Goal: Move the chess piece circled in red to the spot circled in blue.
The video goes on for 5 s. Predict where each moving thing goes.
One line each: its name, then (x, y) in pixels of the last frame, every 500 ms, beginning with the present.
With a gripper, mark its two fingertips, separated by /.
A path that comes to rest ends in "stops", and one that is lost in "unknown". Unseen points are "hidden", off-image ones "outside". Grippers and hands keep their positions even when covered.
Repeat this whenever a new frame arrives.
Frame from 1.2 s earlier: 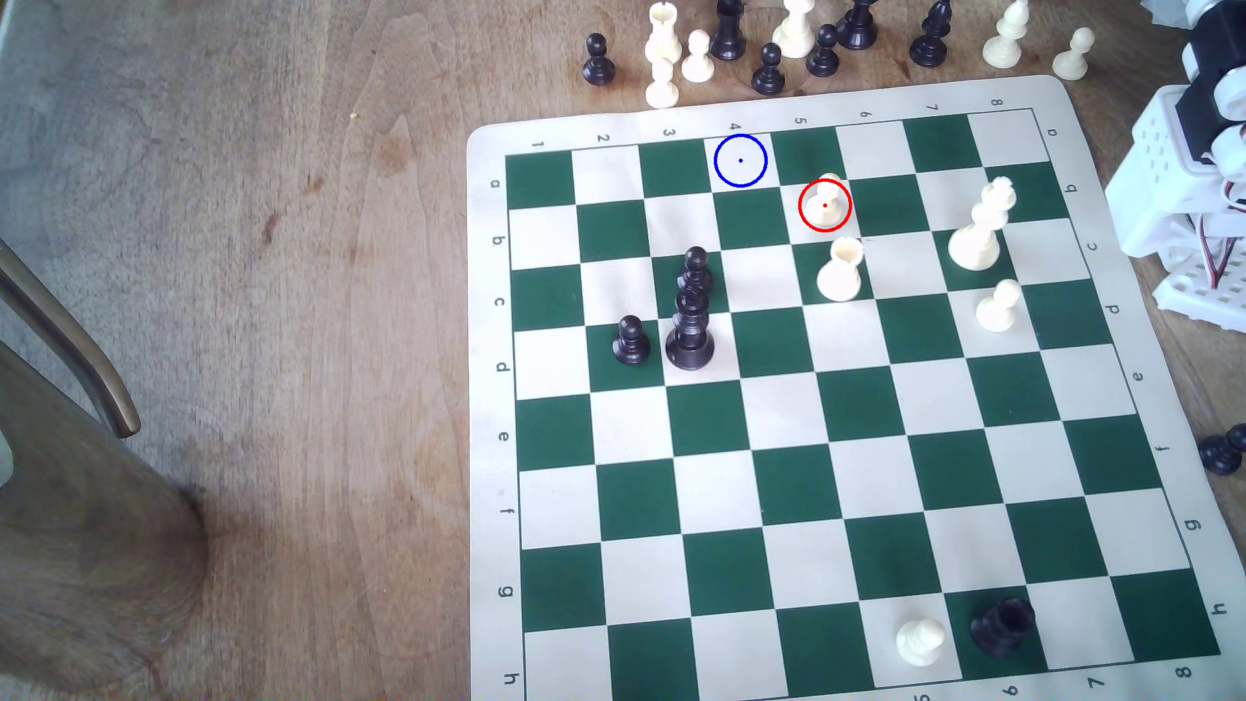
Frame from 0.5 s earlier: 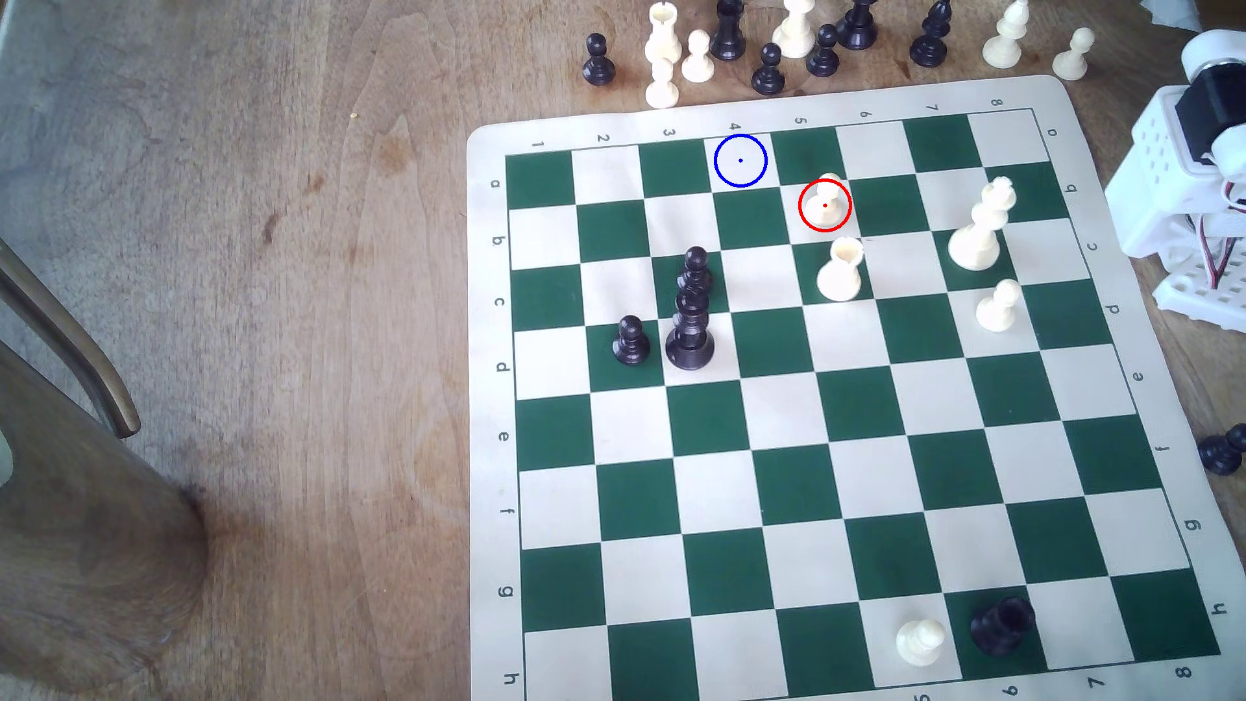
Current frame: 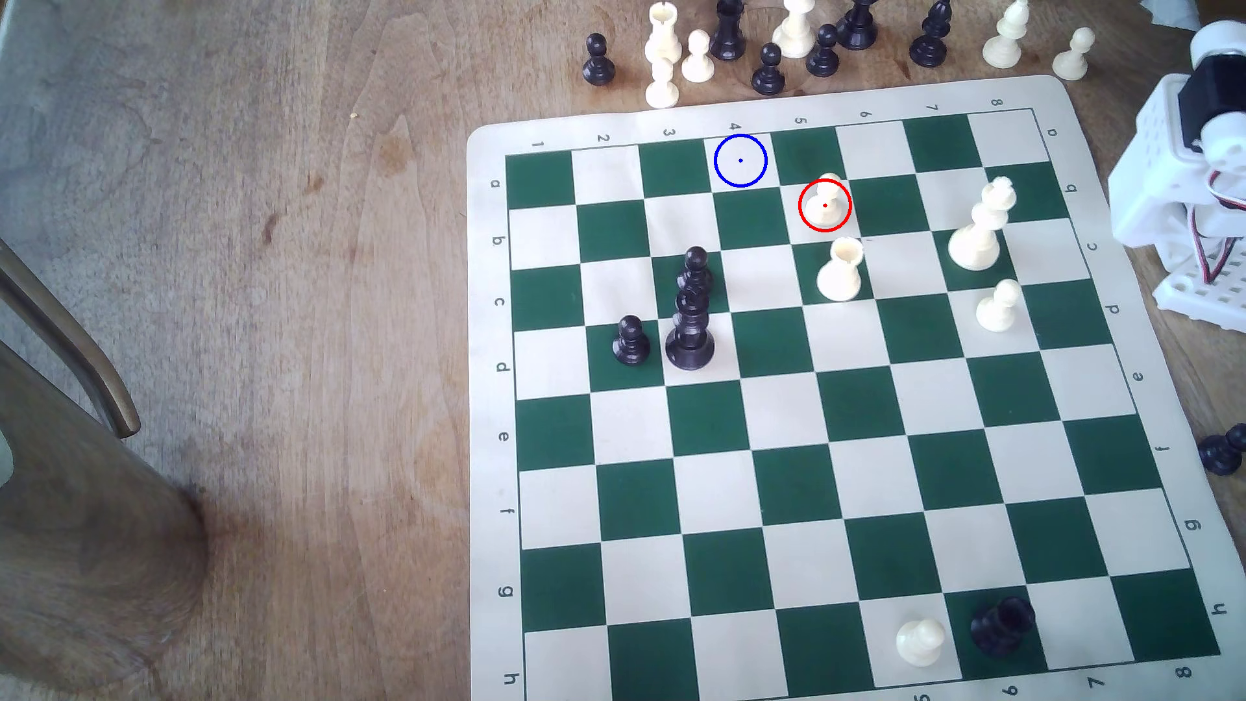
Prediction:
white pawn: (825, 199) (825, 199) (825, 199) (825, 199) (825, 199) (825, 199) (825, 199) (826, 199) (834, 186) (815, 149) (751, 126)
gripper: outside outside (878, 115)/(878, 115) (816, 161)/(822, 138) (803, 189)/(811, 165) (813, 209)/(819, 187) (811, 218)/(816, 198) (811, 224)/(814, 210) (825, 226)/(827, 217) (814, 150)/(816, 141) (735, 144)/(739, 135)

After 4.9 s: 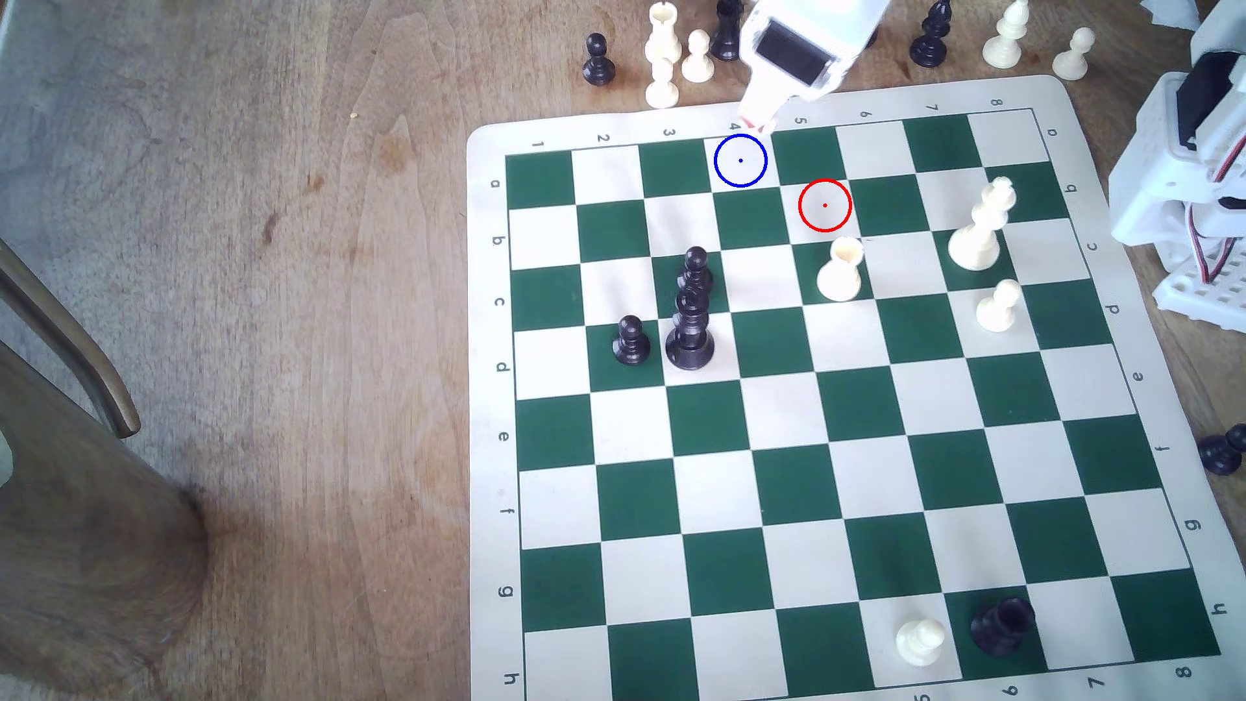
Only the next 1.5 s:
white pawn: (755, 119) (740, 149) stops
gripper: (743, 133)/(747, 124) (725, 167)/(728, 159) (724, 171)/(727, 163) (716, 164)/(727, 138)

